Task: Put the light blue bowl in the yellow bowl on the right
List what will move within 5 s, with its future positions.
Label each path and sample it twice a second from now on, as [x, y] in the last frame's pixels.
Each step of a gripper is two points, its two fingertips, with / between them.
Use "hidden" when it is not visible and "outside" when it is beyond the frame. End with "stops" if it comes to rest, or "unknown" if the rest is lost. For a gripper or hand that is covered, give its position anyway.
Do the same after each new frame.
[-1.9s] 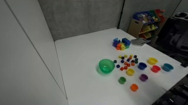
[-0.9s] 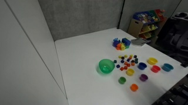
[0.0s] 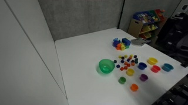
gripper: [176, 43]/[168, 47] [170, 46]/[161, 49] [168, 47]/[160, 49] [170, 49]/[161, 51] [168, 52]/[160, 54] [169, 56]/[160, 57] [172, 59]/[163, 60] [173, 62]/[164, 63] [173, 65]/[164, 66] [169, 67]/[163, 68] [165, 67]/[164, 68]

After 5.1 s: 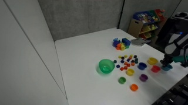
light blue bowl: [167, 67] [167, 61] [163, 59] [158, 57] [155, 57] [154, 59] [153, 59] stops
gripper: [165, 67]/[164, 67] [165, 62]/[164, 62] [159, 56]/[158, 56] [155, 55]/[154, 56] [154, 56]/[153, 57] [154, 57]/[152, 58] [156, 56]/[150, 57] [157, 55]/[150, 57] [155, 58]/[151, 59] [154, 58]/[154, 58] [154, 57]/[153, 58]

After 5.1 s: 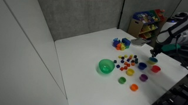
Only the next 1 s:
gripper: [155, 57]/[153, 57] [161, 50]/[155, 52] [174, 42]/[165, 44]

